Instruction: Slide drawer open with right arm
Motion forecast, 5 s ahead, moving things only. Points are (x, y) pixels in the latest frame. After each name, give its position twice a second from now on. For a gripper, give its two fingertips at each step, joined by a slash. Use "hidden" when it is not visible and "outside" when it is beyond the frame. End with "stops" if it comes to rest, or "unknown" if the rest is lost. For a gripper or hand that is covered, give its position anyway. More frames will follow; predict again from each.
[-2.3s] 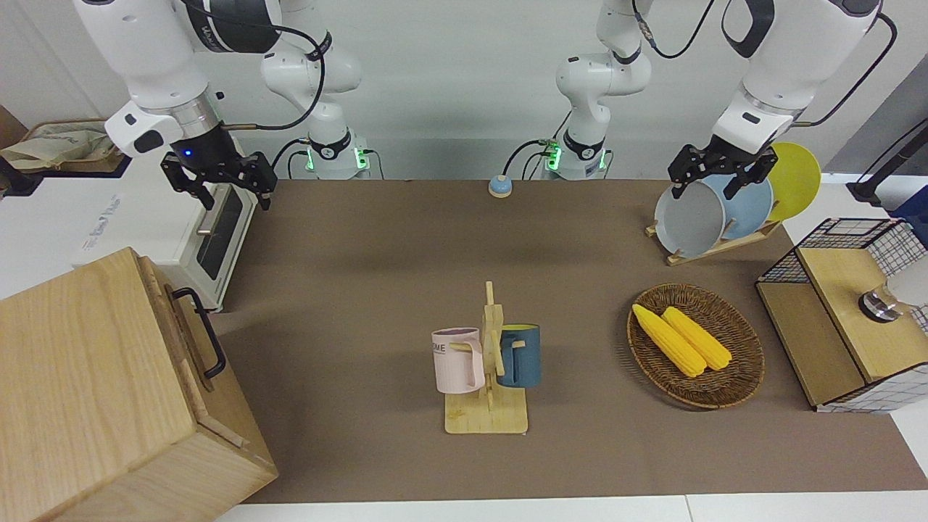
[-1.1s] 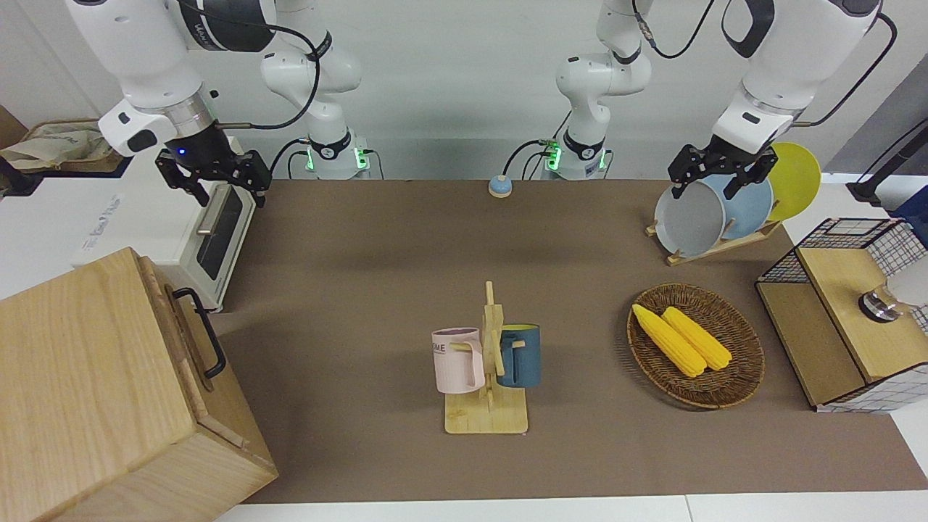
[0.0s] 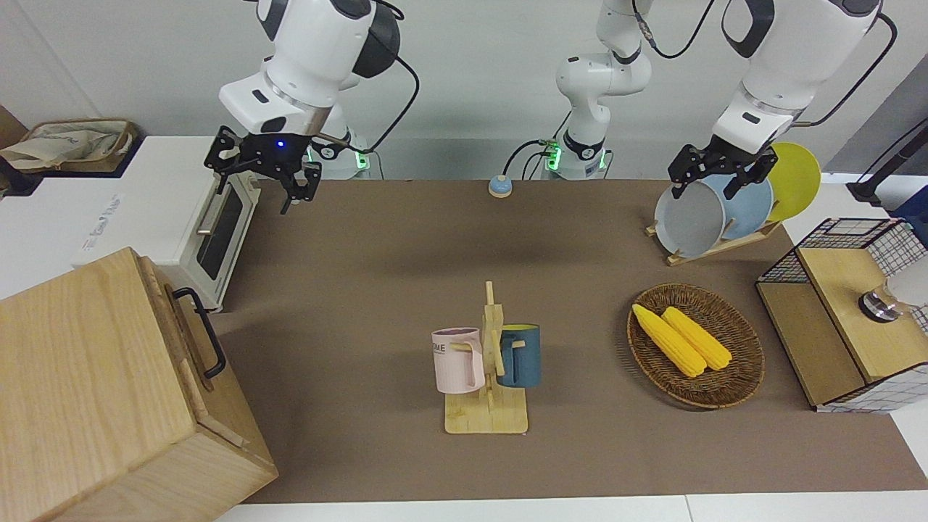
wooden drawer with black handle: (193, 349) (193, 349) (193, 349) (193, 349) (193, 349) (193, 349) (193, 349) (194, 349) (204, 344) (218, 336) (232, 329)
small green box: hidden hidden hidden hidden hidden hidden hidden hidden (183, 336) (203, 326) (233, 311)
robot's right gripper: (221, 190)/(280, 208) (235, 225)/(281, 249) (234, 251)/(268, 275) (222, 285)/(249, 307) (212, 300)/(233, 322) (194, 309)/(217, 332) (184, 321)/(197, 333) (189, 328)/(194, 333) (211, 317)/(216, 322) (246, 300)/(250, 305) (277, 284)/(280, 289)

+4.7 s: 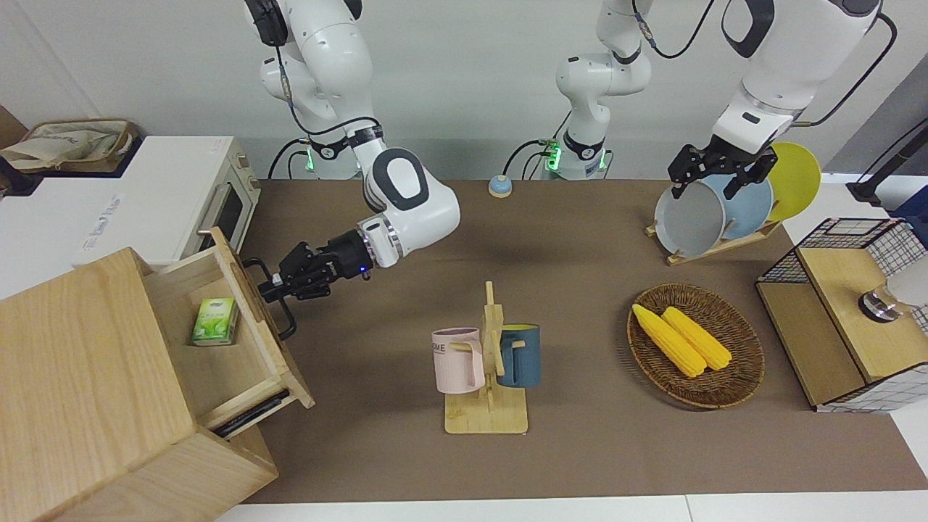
wooden drawer with black handle: (223, 334) (237, 327) (249, 321) (259, 317) stops
small green box: (215, 320) (242, 307) (271, 292) (291, 283) stops
robot's right gripper: (258, 294)/(262, 299) (287, 279)/(290, 285) (317, 264)/(320, 269) (335, 254)/(338, 260) (342, 251)/(345, 256) (342, 249)/(346, 258) (344, 234)/(357, 265) (352, 233)/(366, 263) (371, 221)/(394, 249) (355, 188)/(393, 215) (325, 159)/(375, 179)

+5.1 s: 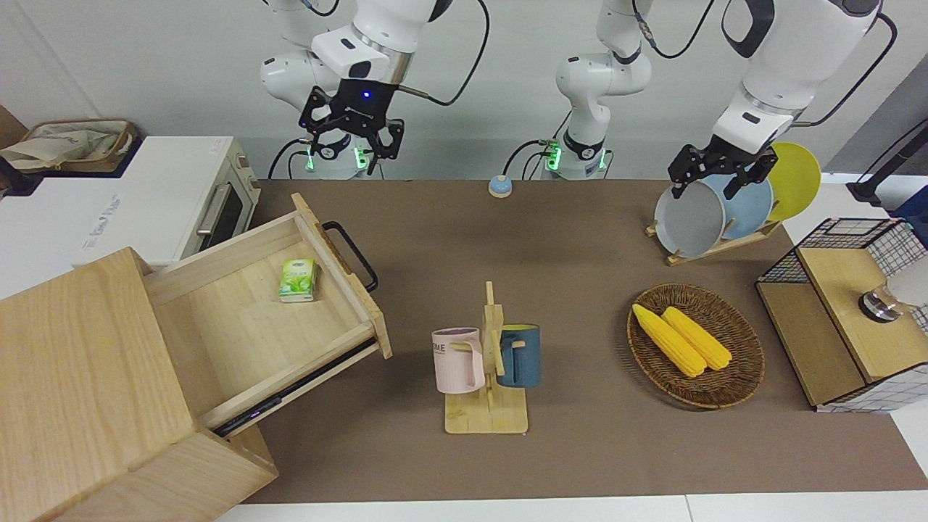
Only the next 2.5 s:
robot's right gripper: (315, 153)/(367, 171) (264, 158)/(319, 166) (226, 170)/(281, 171) (215, 194)/(270, 191) (219, 207)/(272, 203) (205, 206)/(260, 206)

